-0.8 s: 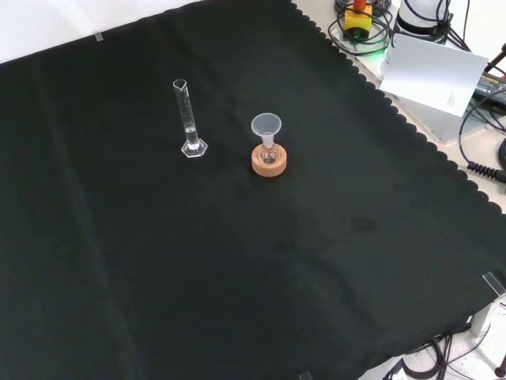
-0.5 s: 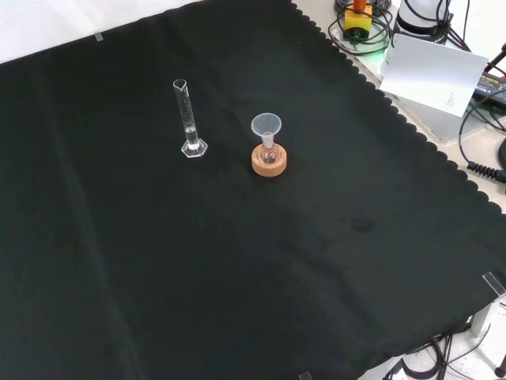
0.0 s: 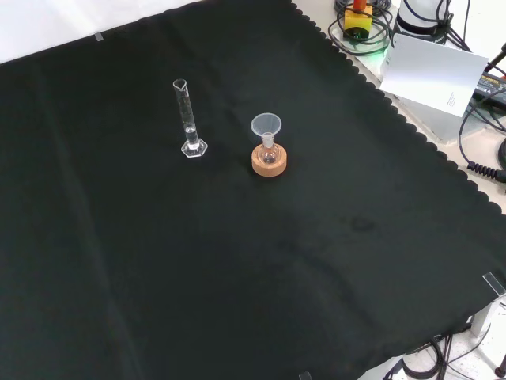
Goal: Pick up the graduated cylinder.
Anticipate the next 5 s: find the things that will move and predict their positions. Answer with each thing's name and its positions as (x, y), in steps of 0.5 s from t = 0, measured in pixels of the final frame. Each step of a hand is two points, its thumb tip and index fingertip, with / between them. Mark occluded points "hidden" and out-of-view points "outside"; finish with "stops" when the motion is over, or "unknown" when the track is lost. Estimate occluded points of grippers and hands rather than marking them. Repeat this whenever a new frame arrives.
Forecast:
white and black five-fingered robot hand: outside outside outside (200, 25)/(147, 16) outside outside (187, 67)/(132, 59) (195, 76)/(142, 69) (203, 85)/(151, 82) (205, 100)/(155, 97) (205, 112)/(158, 110)

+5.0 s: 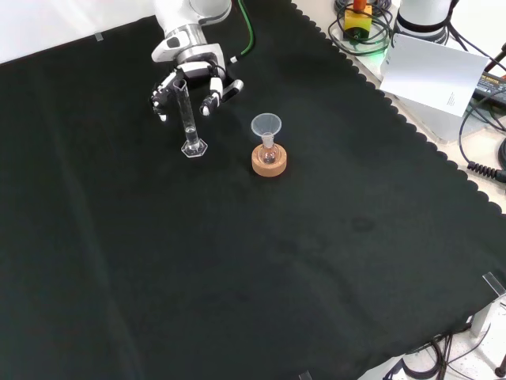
white and black five-fingered robot hand: (205, 112)/(158, 110) (205, 116)/(161, 115) (205, 120)/(163, 120) (203, 121)/(165, 122) (201, 122)/(167, 123) (199, 122)/(168, 123) (197, 121)/(169, 122) (196, 120)/(170, 121) (196, 123)/(172, 124) stops

